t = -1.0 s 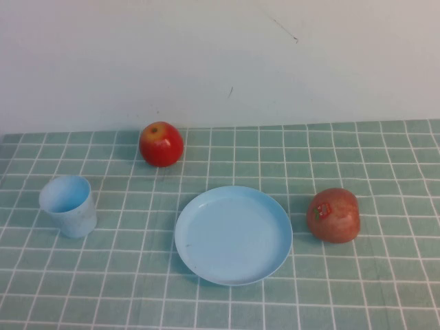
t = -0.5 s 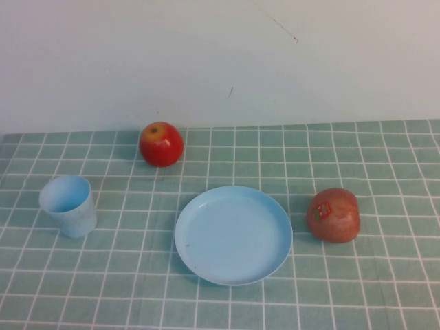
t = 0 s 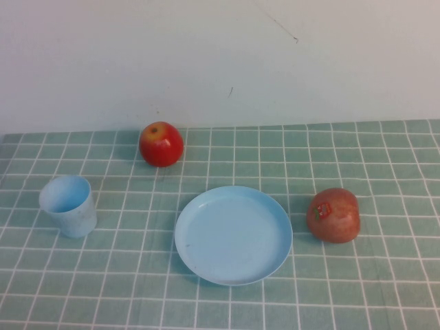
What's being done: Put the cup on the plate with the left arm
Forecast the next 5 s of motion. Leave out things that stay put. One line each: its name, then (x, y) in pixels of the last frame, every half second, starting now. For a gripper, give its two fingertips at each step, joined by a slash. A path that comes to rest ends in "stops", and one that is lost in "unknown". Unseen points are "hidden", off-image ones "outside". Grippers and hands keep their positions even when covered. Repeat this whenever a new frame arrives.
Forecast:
light blue cup: (68, 206) (68, 206) (68, 206) (68, 206) (68, 206) (68, 206) (68, 206) (78, 196) (143, 162) (228, 197) (227, 216)
robot's left gripper: outside outside outside outside outside (16, 180)/(16, 180) (26, 183)/(49, 181) (54, 209)/(60, 208) (137, 157)/(138, 157) (213, 191)/(214, 191) (210, 211)/(213, 212)

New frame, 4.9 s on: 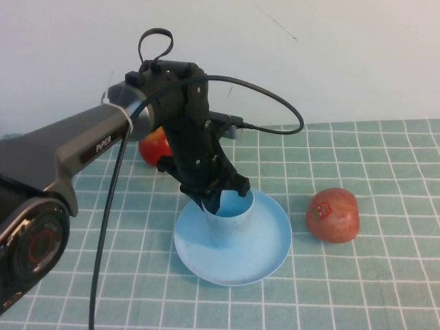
robot's left gripper: (212, 210)/(213, 211) (213, 168)/(226, 172) (223, 34)/(223, 34) (209, 75)/(209, 75) (87, 66)/(88, 66) outside outside outside outside outside outside

